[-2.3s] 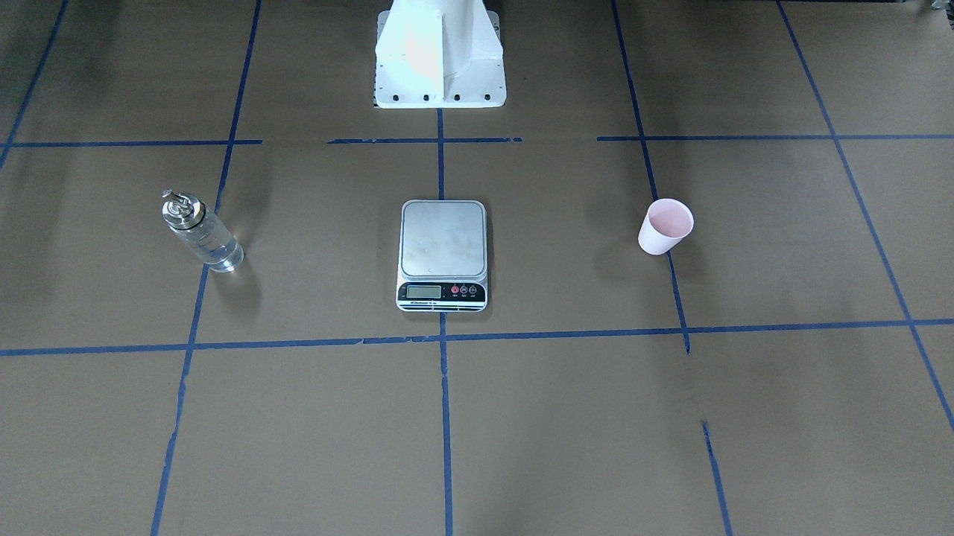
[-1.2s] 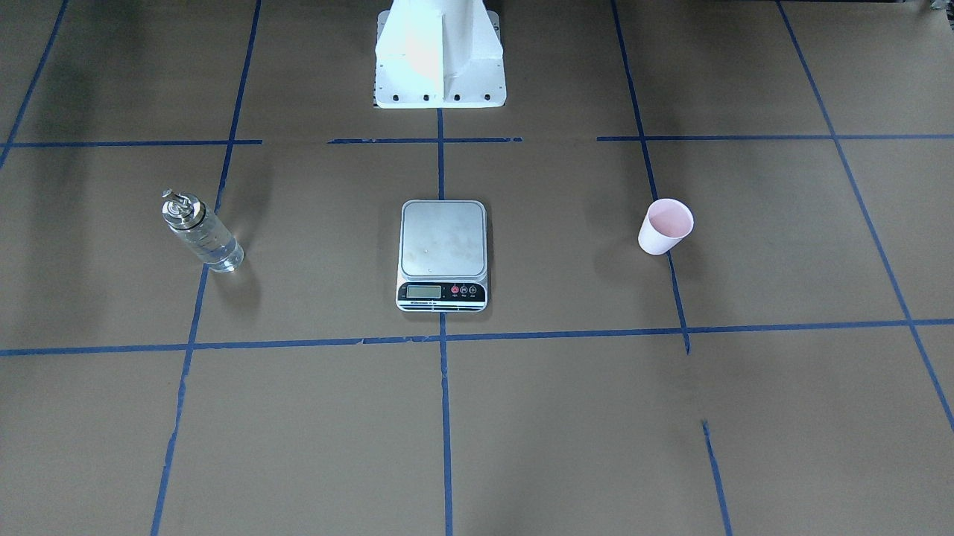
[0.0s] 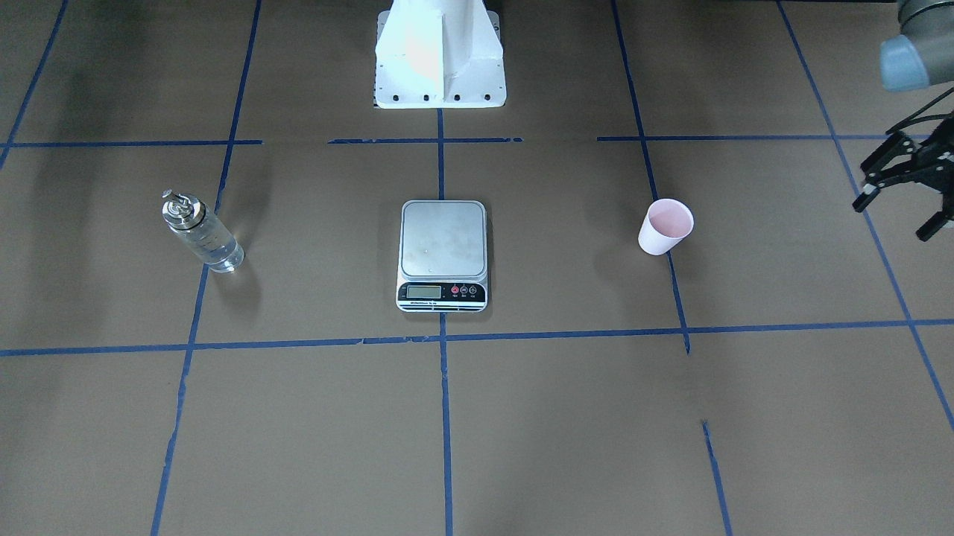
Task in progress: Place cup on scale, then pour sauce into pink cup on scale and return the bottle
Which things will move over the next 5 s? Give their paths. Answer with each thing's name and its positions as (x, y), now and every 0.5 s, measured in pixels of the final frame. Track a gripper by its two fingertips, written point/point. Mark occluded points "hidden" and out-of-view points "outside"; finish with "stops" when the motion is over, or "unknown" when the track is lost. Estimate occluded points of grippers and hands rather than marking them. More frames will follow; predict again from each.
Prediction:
pink cup: (665, 226) (665, 226) (664, 226) (653, 223) (642, 220) (628, 217) (553, 218) (478, 219) (448, 220) stops
robot's left gripper: (917, 236)/(858, 209) (783, 237)/(736, 225) (713, 230)/(686, 224) (695, 227)/(670, 221) (682, 225)/(681, 225) (651, 218)/(649, 218) (519, 207)/(517, 207) (471, 214)/(470, 214) (477, 221)/(469, 221) (494, 214)/(458, 212) (598, 195)/(539, 181)

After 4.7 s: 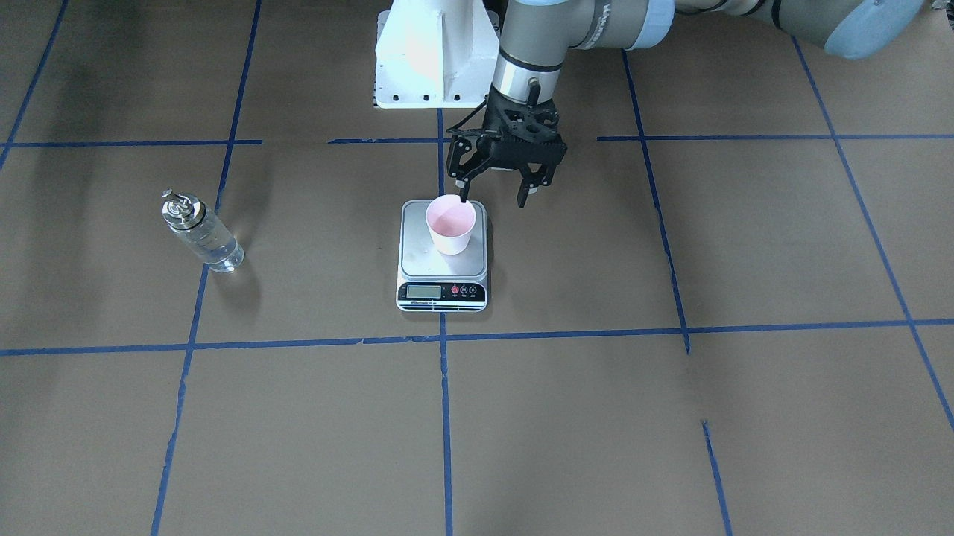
robot's left gripper: (515, 205)/(468, 200) (659, 203)/(598, 186) outside/(889, 210) outside outside outside outside outside stops
robot's right gripper: outside outside (59, 209)/outside (146, 146)/(83, 163) (175, 134)/(113, 146) (218, 154)/(160, 161) (232, 198)/(177, 203) (247, 229)/(194, 233) (243, 239)/(189, 242) (239, 244)/(184, 247) (228, 250)/(184, 253)

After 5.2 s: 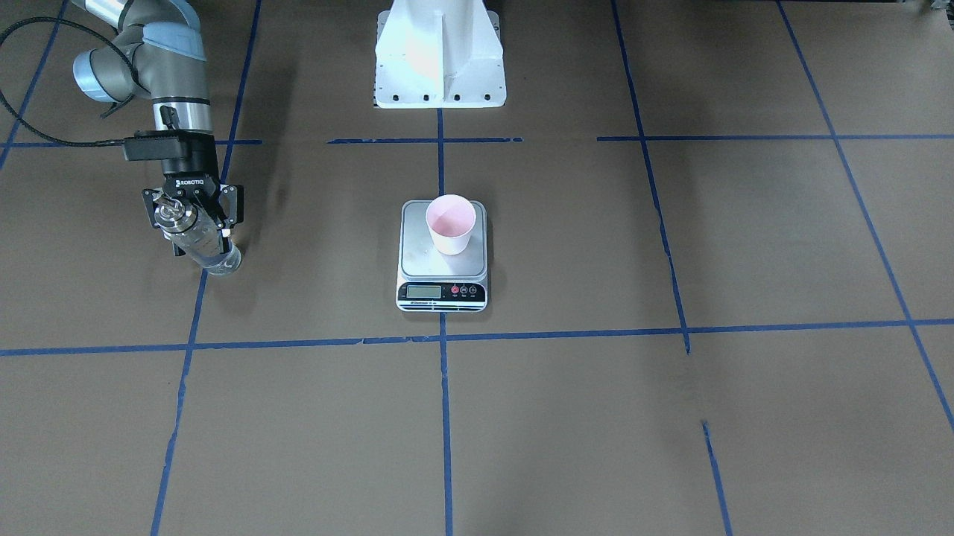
clear bottle with metal spout: (198, 235) (215, 228) (236, 224) (267, 225) (293, 226) (311, 225) (330, 225) (331, 233) (338, 236) (345, 240) (347, 238)
robot's right gripper: (223, 254)/(184, 256) (229, 248)/(188, 252) (275, 239)/(233, 246) (304, 244)/(260, 251) (322, 246)/(278, 252) (349, 244)/(309, 240) (346, 244)/(311, 238) (340, 252)/(314, 244) (341, 261)/(320, 253) (349, 260)/(335, 251) (347, 260)/(342, 248)

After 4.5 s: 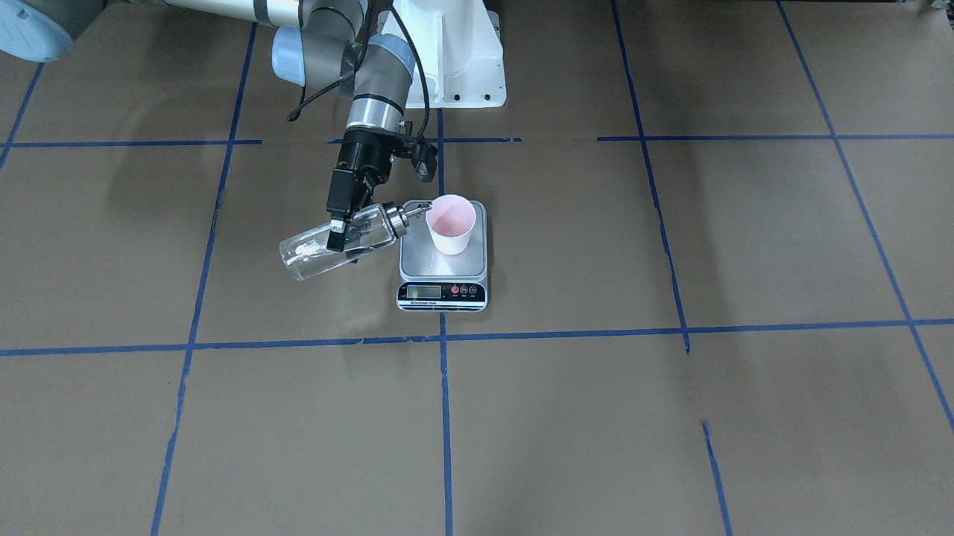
clear bottle with metal spout: (346, 240) (347, 238) (348, 236) (349, 234) (349, 234) (349, 234) (349, 231) (351, 226) (351, 220) (320, 216) (288, 213)
robot's right gripper: (349, 261)/(336, 251) (347, 260)/(342, 248) (345, 257)/(346, 244) (345, 256)/(346, 243) (345, 256)/(346, 243) (344, 256)/(346, 244) (348, 255)/(346, 242) (363, 255)/(346, 245) (369, 240)/(335, 238) (360, 231)/(316, 237) (312, 231)/(269, 236)

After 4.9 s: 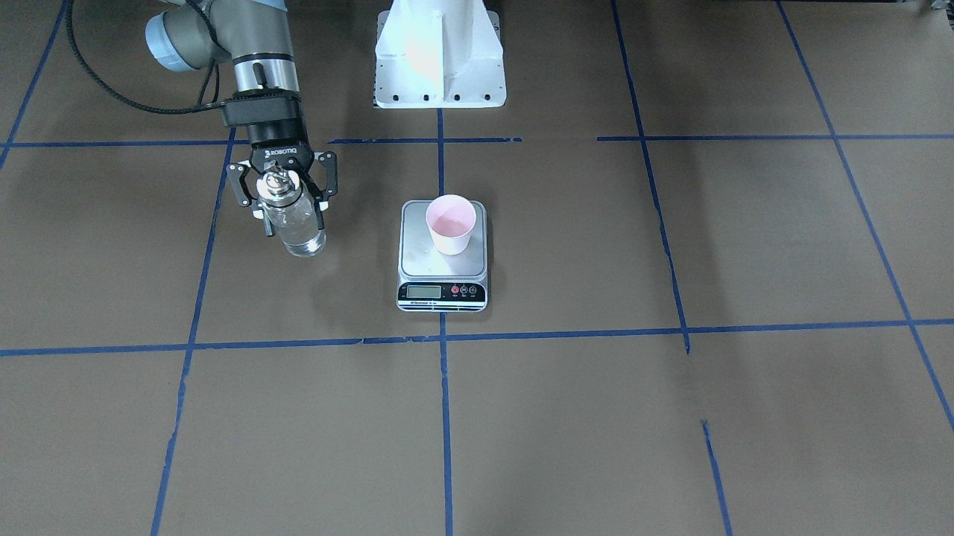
clear bottle with metal spout: (292, 213) (253, 218) (213, 222) (206, 225) (207, 227) (207, 229) (208, 229) (211, 231) stops
robot's right gripper: (319, 230)/(276, 236) (252, 241)/(209, 242) (231, 244)/(189, 243) (233, 250)/(193, 249) (231, 250)/(192, 249) (229, 250)/(189, 249) (230, 250)/(190, 249) (233, 248)/(193, 247) (242, 243)/(185, 243) (240, 243)/(184, 242) (244, 232)/(188, 232)

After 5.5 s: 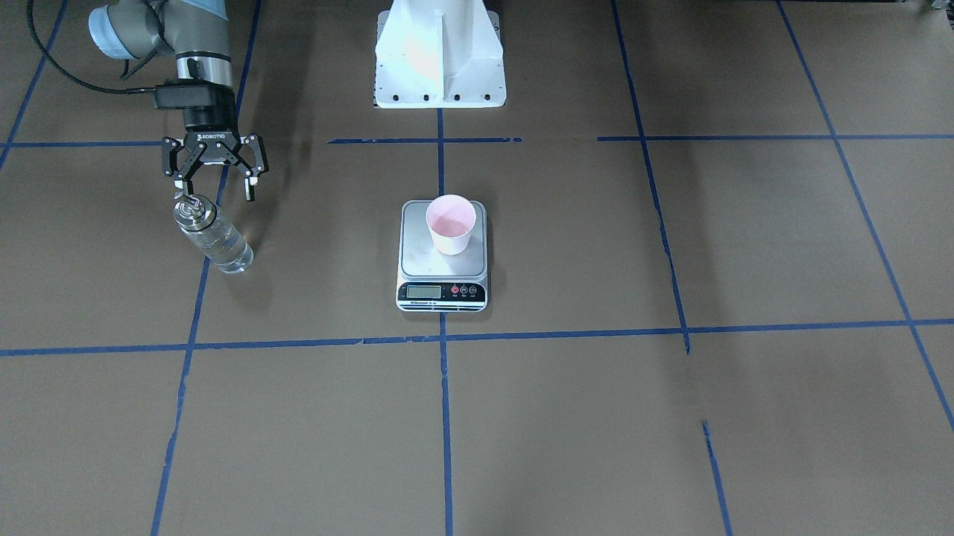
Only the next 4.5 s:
robot's right gripper: (250, 203)/(194, 206) (237, 190)/(181, 193) (197, 205)/(137, 206) (134, 229)/(69, 233) (40, 222)/outside outside outside outside outside outside

